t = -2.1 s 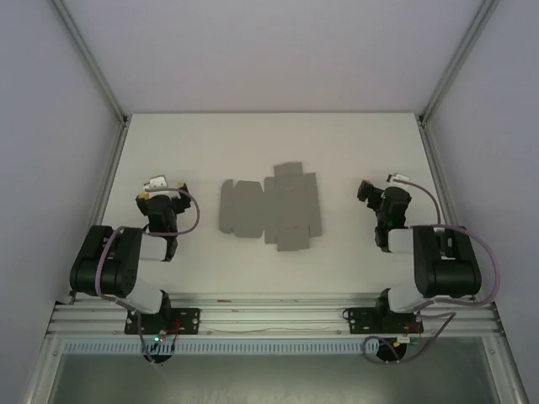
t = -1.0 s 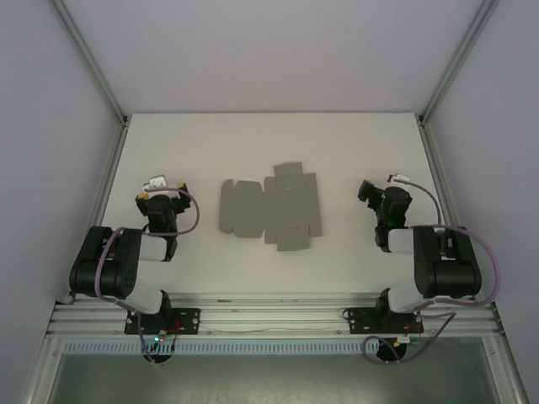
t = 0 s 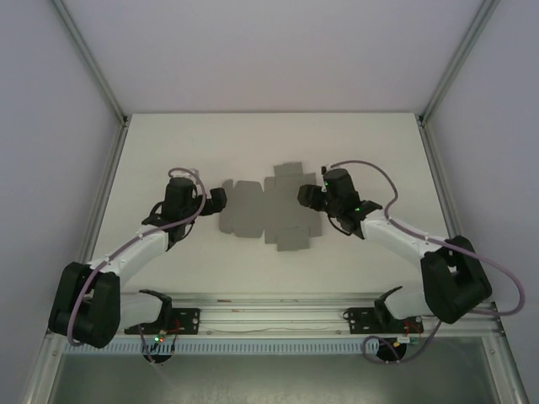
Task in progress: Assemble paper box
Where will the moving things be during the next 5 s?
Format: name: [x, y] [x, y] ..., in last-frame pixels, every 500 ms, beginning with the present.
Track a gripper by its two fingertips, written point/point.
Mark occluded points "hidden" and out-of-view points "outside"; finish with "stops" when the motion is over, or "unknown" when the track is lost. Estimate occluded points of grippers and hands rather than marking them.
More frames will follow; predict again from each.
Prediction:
grey paper box: [273, 207] [274, 207] [273, 208] [270, 202] [270, 196] [270, 195] [269, 197] [285, 205] [278, 211] [272, 217] [265, 223]
robot's left gripper: [198, 194]/[225, 192] [210, 202]/[234, 200] [228, 201]/[244, 200] [240, 193]/[241, 193] [233, 180]/[233, 180] [232, 185]/[233, 186] [228, 187]/[228, 187] [205, 197]/[227, 195] [223, 194]/[243, 193] [235, 178]/[254, 176] [239, 172]/[259, 169]
robot's right gripper: [297, 193]/[312, 192] [295, 210]/[309, 209] [293, 208]/[307, 207] [296, 205]/[312, 205] [317, 197]/[335, 195] [314, 203]/[318, 200] [315, 204]/[315, 203] [317, 210]/[317, 210] [306, 201]/[306, 201] [294, 199]/[295, 199] [291, 198]/[291, 198]

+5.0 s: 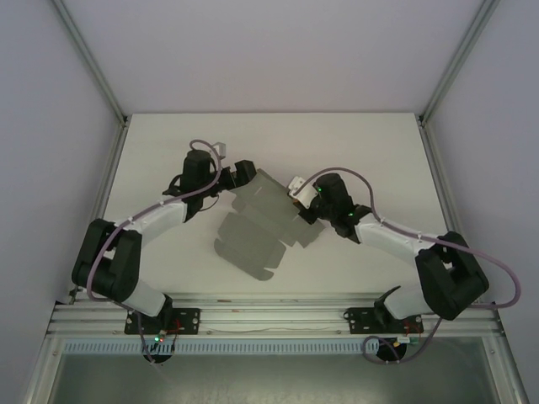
grey paper box: [265, 223] [270, 223] [274, 222] [277, 223] [277, 223] [273, 217] stops
robot's left gripper: [239, 172]/[258, 169] [235, 174]/[256, 171] [226, 164]/[250, 161] [257, 165]/[269, 165] [273, 175]/[279, 175] [282, 180]/[287, 180] [245, 183]/[267, 183] [200, 203]/[227, 199] [215, 199]/[239, 198] [238, 196]/[256, 199] [245, 196]/[262, 199]
robot's right gripper: [291, 198]/[291, 198] [291, 199]/[292, 199] [296, 187]/[296, 187] stops

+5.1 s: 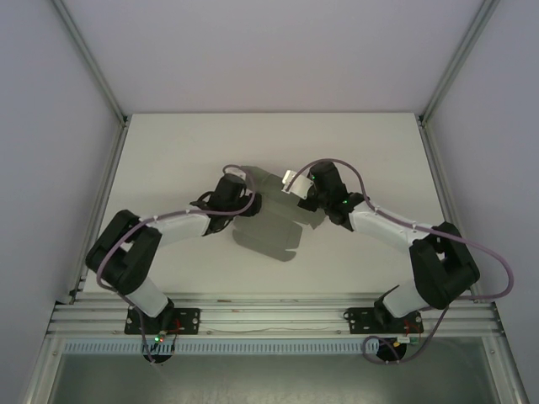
grey paper box: [274, 213] [279, 209] [281, 205] [282, 204] [284, 204] [285, 205] [285, 206] [283, 206] [280, 206] [279, 212] [279, 219]
robot's left gripper: [242, 195]/[261, 198] [209, 184]/[237, 183] [194, 175]/[221, 169] [219, 173]/[242, 170] [241, 185]/[259, 187] [243, 193]/[259, 197] [255, 187]/[268, 194] [261, 184]/[270, 188] [267, 182]/[269, 183] [267, 183]/[268, 184] [272, 193]/[272, 194]
robot's right gripper: [293, 185]/[293, 185] [293, 178]/[293, 177] [288, 175]/[288, 175] [286, 175]/[286, 175] [287, 176]/[287, 176] [288, 177]/[288, 177] [288, 177]/[288, 177] [288, 177]/[288, 177] [288, 177]/[288, 177] [284, 194]/[292, 171] [280, 174]/[301, 154]

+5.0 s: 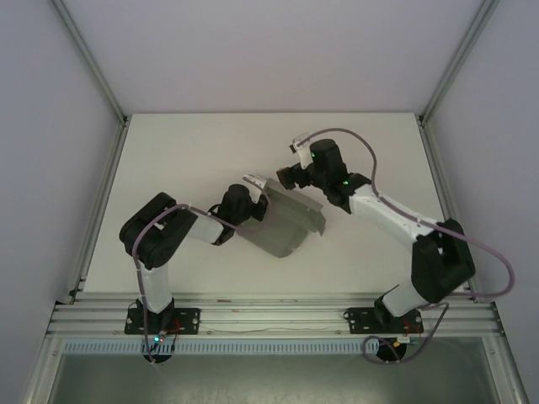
grey paper box: [279, 219] [279, 218] [279, 218] [280, 216] [271, 214] [267, 212] [265, 210] stops
robot's left gripper: [272, 193]/[273, 194] [272, 194]/[273, 194] [271, 188]/[276, 191] [272, 188]/[273, 189] [258, 182]/[260, 183] [254, 185]/[255, 185] [260, 191]/[261, 191] [252, 188]/[253, 189] [251, 188]/[252, 189] [253, 189]/[255, 190] [249, 186]/[250, 187]
robot's right gripper: [279, 173]/[300, 154] [272, 185]/[289, 169] [271, 188]/[286, 173] [274, 187]/[291, 175] [303, 187]/[327, 175] [308, 205]/[324, 196] [301, 200]/[313, 193] [304, 188]/[321, 176] [290, 196]/[308, 183] [284, 191]/[306, 180] [309, 210]/[334, 202]

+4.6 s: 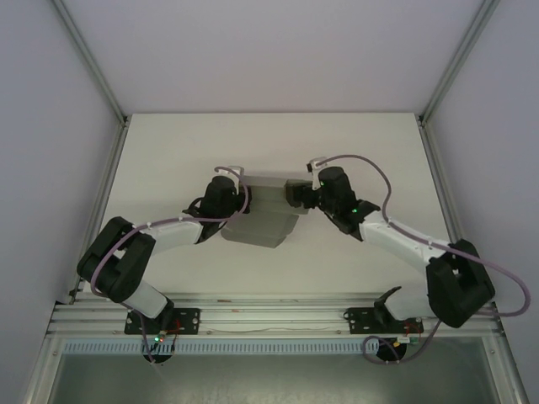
grey paper box: [261, 210] [262, 209] [263, 208] [260, 210] [261, 209] [261, 208] [261, 208] [259, 211] [259, 212] [261, 208] [269, 201]
robot's right gripper: [286, 191]/[308, 180] [311, 213]/[335, 205] [302, 212]/[325, 206] [284, 203]/[304, 195] [293, 198]/[317, 190] [326, 196]/[349, 191] [314, 197]/[329, 191] [294, 206]/[303, 197] [276, 201]/[281, 196] [275, 197]/[284, 191] [286, 179]/[289, 179]

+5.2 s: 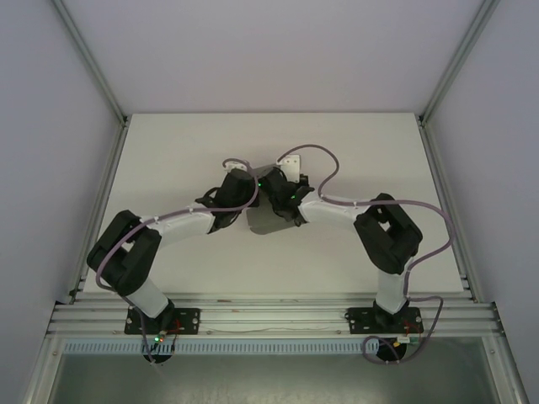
grey paper box: [273, 199] [278, 202] [275, 205] [249, 224] [261, 226] [269, 217] [277, 215] [278, 218] [278, 219] [278, 214] [279, 207]
robot's left gripper: [255, 186]/[256, 186] [259, 187]/[260, 187] [256, 186]/[258, 187] [264, 193]/[265, 195] [277, 213]/[277, 215] [281, 203]/[281, 205] [288, 191]/[287, 206] [292, 181]/[291, 211] [299, 143]/[314, 175] [209, 182]/[239, 184] [193, 188]/[224, 185]
robot's right gripper: [292, 176]/[293, 176] [294, 180]/[298, 179] [279, 184]/[307, 173] [320, 195]/[350, 190] [331, 208]/[362, 207] [332, 208]/[364, 207] [339, 203]/[370, 204] [346, 206]/[378, 207] [332, 210]/[363, 207] [282, 205]/[292, 190] [280, 203]/[282, 200]

